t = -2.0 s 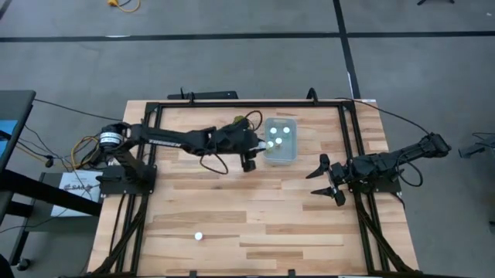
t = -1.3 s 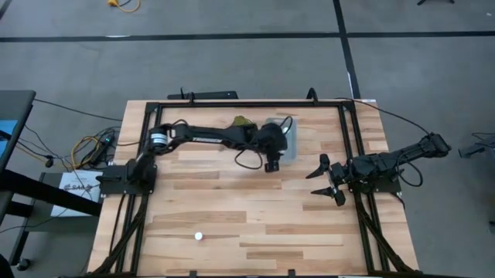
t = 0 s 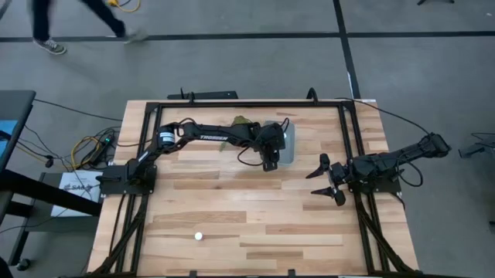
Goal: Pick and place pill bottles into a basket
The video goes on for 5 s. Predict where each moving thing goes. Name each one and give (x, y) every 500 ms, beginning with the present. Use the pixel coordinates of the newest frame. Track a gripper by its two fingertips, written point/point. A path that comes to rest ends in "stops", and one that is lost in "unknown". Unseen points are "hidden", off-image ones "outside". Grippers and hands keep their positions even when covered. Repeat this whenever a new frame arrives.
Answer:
robot's left gripper: (278, 151)/(278, 156) (278, 151)/(278, 158) (284, 147)/(283, 157) (267, 156)/(265, 168) (228, 170)/(230, 183) (203, 195)/(207, 206) (196, 225)/(199, 235) (196, 227)/(200, 238) (199, 229)/(202, 240) (199, 229)/(202, 240) (201, 231)/(202, 236)

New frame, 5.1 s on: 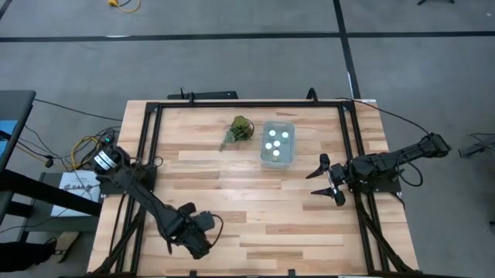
red pill bottle with white cap: hidden (224, 209) hidden hidden hidden hidden hidden hidden hidden (274, 152) (286, 145)
robot's left gripper: (202, 229)/(204, 234) (235, 182)/(237, 186) (240, 179)/(241, 183) (229, 190)/(232, 197) (233, 198)/(238, 207) (232, 197)/(236, 204) (233, 195)/(236, 202) (237, 193)/(239, 197) (255, 176)/(257, 180) (272, 143)/(275, 147) (288, 143)/(290, 147)

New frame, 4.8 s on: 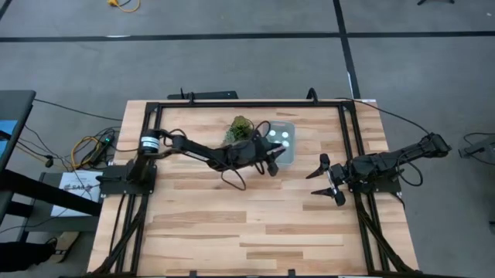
red pill bottle with white cap: (284, 145) (288, 144) (291, 151) (293, 155) (293, 156) (293, 156) (292, 157) (293, 157) (293, 158) (294, 157) (293, 153)
robot's left gripper: (283, 145)/(285, 149) (289, 142)/(291, 146) (291, 150)/(293, 155) (293, 153)/(295, 158) (293, 154)/(295, 159) (293, 154)/(295, 159) (293, 154)/(294, 159) (293, 155)/(294, 159) (293, 156)/(295, 165) (290, 149)/(293, 162) (258, 137)/(264, 150)
robot's right gripper: (311, 193)/(306, 179) (311, 193)/(306, 179) (307, 180)/(305, 166) (305, 168)/(306, 154) (300, 162)/(301, 148) (294, 161)/(296, 148) (286, 160)/(288, 148) (286, 157)/(287, 152) (286, 158)/(287, 153) (287, 158)/(288, 153) (287, 152)/(289, 147)

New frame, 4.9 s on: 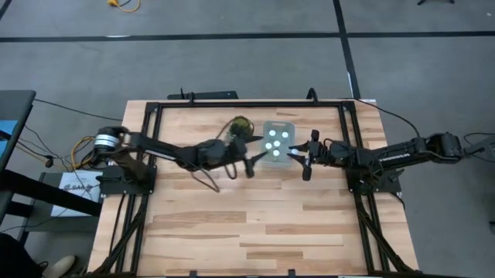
red pill bottle with white cap: (294, 154) (292, 149) (288, 150) (284, 151) (282, 153) stops
robot's left gripper: (265, 138)/(270, 151) (251, 143)/(257, 156) (250, 144)/(256, 157) (250, 144)/(256, 157) (250, 144)/(256, 157) (245, 146)/(250, 160) (227, 152)/(228, 168) (210, 150)/(211, 166) (197, 155)/(197, 170) (197, 161)/(197, 177) (200, 165)/(199, 181)
robot's right gripper: (287, 154)/(288, 149) (285, 148)/(287, 143) (282, 149)/(283, 144) (280, 150)/(282, 146) (279, 153)/(282, 145) (283, 156)/(284, 146) (303, 166)/(302, 156) (322, 171)/(319, 160) (323, 179)/(319, 169) (320, 186)/(316, 177) (316, 186)/(313, 179)

